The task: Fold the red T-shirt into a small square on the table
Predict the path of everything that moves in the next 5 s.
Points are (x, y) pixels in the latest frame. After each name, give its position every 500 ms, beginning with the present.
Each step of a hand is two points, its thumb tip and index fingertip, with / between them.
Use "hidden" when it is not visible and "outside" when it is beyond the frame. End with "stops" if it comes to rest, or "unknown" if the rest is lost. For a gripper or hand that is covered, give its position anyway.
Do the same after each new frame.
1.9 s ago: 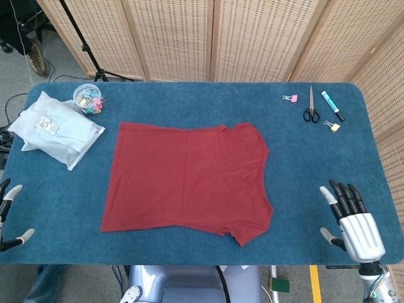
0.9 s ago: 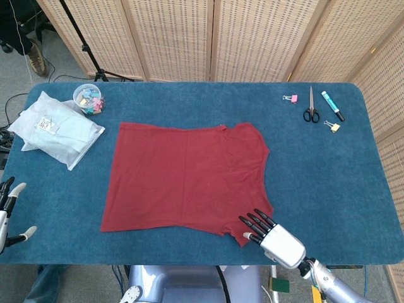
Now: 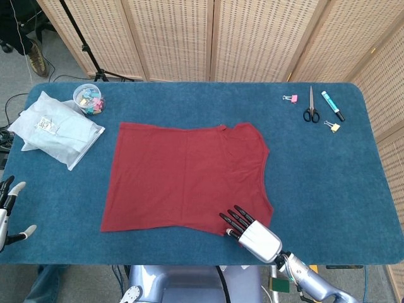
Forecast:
left robot hand: (36, 226)/(25, 183) (36, 226)/(26, 183) (40, 229)/(32, 185) (56, 231)/(52, 192) (75, 233)/(77, 200) (97, 238)/(103, 213) (101, 233)/(107, 211) (104, 229)/(110, 209) (106, 224)/(112, 211) (107, 223)/(110, 216) (107, 224)/(108, 220)
right robot hand: (244, 244)/(228, 231) (237, 240)/(224, 229) (238, 239)/(226, 229) (239, 240)/(228, 231) (239, 240)/(229, 232) (241, 239)/(231, 232) (241, 238)/(232, 232) (241, 237)/(233, 232) (241, 235)/(235, 231) stops

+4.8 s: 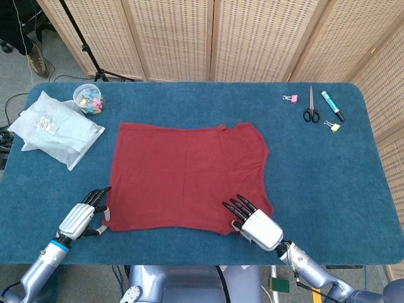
red T-shirt: (188, 179) (188, 179) (188, 182) (187, 190) (186, 208) (188, 223) (188, 231) (189, 231) (190, 221) (191, 208) (191, 202)
left robot hand: (107, 224)/(108, 220) (107, 224)/(108, 220) (104, 229)/(105, 224) (99, 240)/(101, 234) (97, 260)/(99, 255) (95, 276)/(98, 270) (94, 286)/(97, 280) (95, 282)/(98, 276) (99, 250)/(102, 244) (104, 212)/(105, 207) (105, 193)/(107, 188)
right robot hand: (241, 234)/(237, 230) (241, 234)/(238, 230) (241, 239)/(238, 236) (242, 254)/(238, 251) (245, 277)/(240, 274) (250, 295)/(245, 292) (255, 302)/(249, 301) (257, 299)/(251, 296) (252, 263)/(248, 260) (245, 214)/(241, 212) (240, 186)/(237, 183)

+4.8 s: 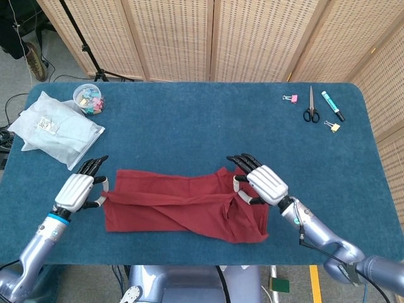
red T-shirt: (191, 204) (191, 200) (191, 197) stops
left robot hand: (105, 196)/(106, 191) (106, 189)/(108, 183) (110, 183)/(111, 178) (115, 178)/(117, 161) (117, 172)/(122, 145) (102, 195)/(108, 160) (97, 215)/(106, 182) (98, 226)/(108, 197) (108, 225)/(118, 205) (114, 220)/(122, 209) (114, 220)/(119, 213)
right robot hand: (240, 193)/(236, 190) (241, 176)/(238, 174) (242, 163)/(239, 161) (249, 170)/(241, 148) (256, 178)/(244, 139) (285, 199)/(274, 157) (300, 212)/(296, 167) (307, 216)/(305, 171) (308, 215)/(308, 170) stops

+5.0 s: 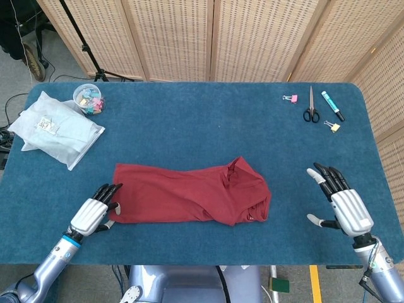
red T-shirt: (190, 194) (178, 194) (142, 193) (110, 191) (95, 188) (97, 189) (103, 190) (116, 191) (131, 194) (137, 198) (138, 200)
left robot hand: (114, 220)/(119, 213) (93, 209)/(97, 203) (50, 193)/(54, 185) (13, 179)/(16, 170) (2, 175)/(4, 164) (13, 171)/(15, 161) (23, 167)/(25, 156) (70, 169)/(75, 157) (130, 202)/(138, 193) (149, 229)/(160, 223) (154, 232)/(170, 208)

